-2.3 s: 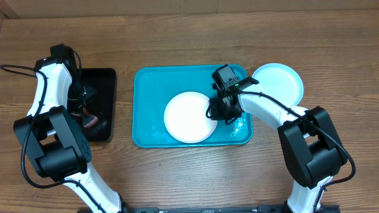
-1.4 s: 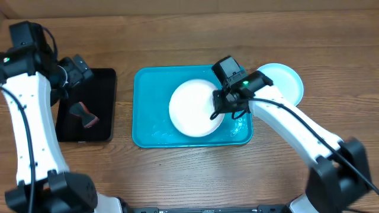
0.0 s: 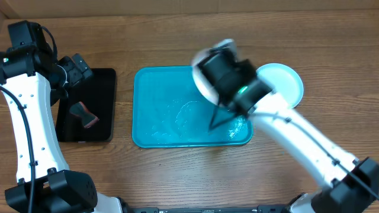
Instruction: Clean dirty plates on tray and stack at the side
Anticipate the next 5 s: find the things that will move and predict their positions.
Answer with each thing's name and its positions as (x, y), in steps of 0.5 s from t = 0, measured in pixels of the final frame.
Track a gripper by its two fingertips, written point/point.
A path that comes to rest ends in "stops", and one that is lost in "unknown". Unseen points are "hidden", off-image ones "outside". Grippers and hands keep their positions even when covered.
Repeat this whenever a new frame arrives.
white plate: (217, 76) (281, 70) (282, 82) (278, 87) stops
robot's right gripper: (248, 72)/(248, 72) (323, 82)/(323, 82) (309, 89)/(318, 94) (295, 98)/(318, 114) (276, 125)/(306, 139) (276, 125)/(306, 139) (275, 117)/(305, 125) (270, 136)/(300, 132) (267, 126)/(297, 119) (276, 118)/(307, 114) (277, 116)/(308, 114)

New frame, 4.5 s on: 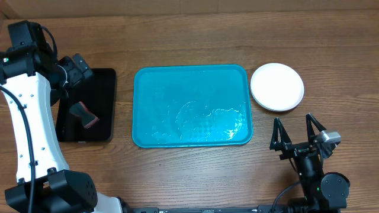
robot's left gripper: (63, 93)/(89, 73) (63, 93)/(89, 73) (63, 93)/(89, 73) (63, 93)/(89, 73) (63, 93)/(89, 73) (63, 93)/(89, 73) (70, 94)/(97, 75) (96, 105)/(128, 100) (99, 117)/(132, 116) (93, 119)/(127, 118) (96, 127)/(127, 123)

